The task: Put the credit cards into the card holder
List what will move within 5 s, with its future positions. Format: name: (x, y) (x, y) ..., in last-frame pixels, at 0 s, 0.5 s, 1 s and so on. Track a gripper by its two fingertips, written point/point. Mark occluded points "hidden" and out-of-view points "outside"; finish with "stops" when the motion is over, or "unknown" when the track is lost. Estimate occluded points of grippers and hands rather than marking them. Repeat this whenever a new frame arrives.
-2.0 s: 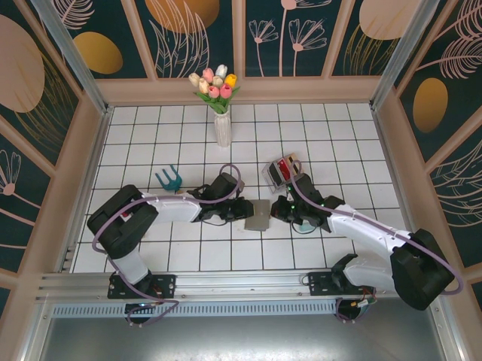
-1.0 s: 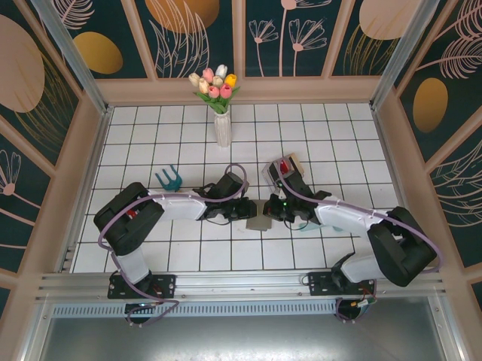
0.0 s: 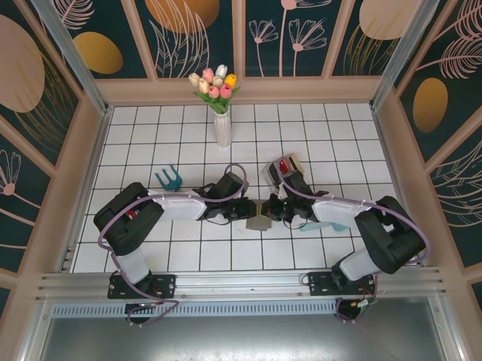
robot's left gripper: (251, 214)/(255, 213) (249, 210)/(253, 209) (245, 209)/(250, 209) (238, 203)/(248, 202) (235, 203)/(245, 199) (231, 205)/(241, 200) (232, 204)/(241, 199) (235, 203)/(244, 199) stops
robot's right gripper: (263, 214)/(263, 214) (259, 207)/(260, 207) (265, 196)/(271, 198) (273, 186)/(282, 189) (259, 202)/(270, 202) (263, 202)/(268, 201) stops

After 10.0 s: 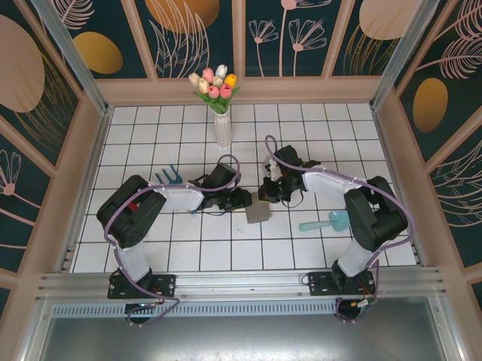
robot's left gripper: (244, 205)/(251, 203) (244, 205)/(251, 203) (244, 205)/(251, 203) (244, 205)/(251, 203) (244, 205)/(251, 203) (244, 205)/(251, 203) (244, 205)/(250, 203) (239, 203)/(247, 201) (157, 171)/(181, 162) (124, 174)/(151, 164) (119, 170)/(145, 161)
robot's right gripper: (259, 199)/(260, 199) (258, 205)/(259, 205) (258, 205)/(259, 205) (259, 204)/(260, 204) (258, 208)/(258, 208) (258, 208)/(259, 208) (257, 205)/(257, 206) (266, 176)/(276, 178) (343, 183)/(362, 191) (333, 166)/(352, 171) (331, 162)/(357, 169)

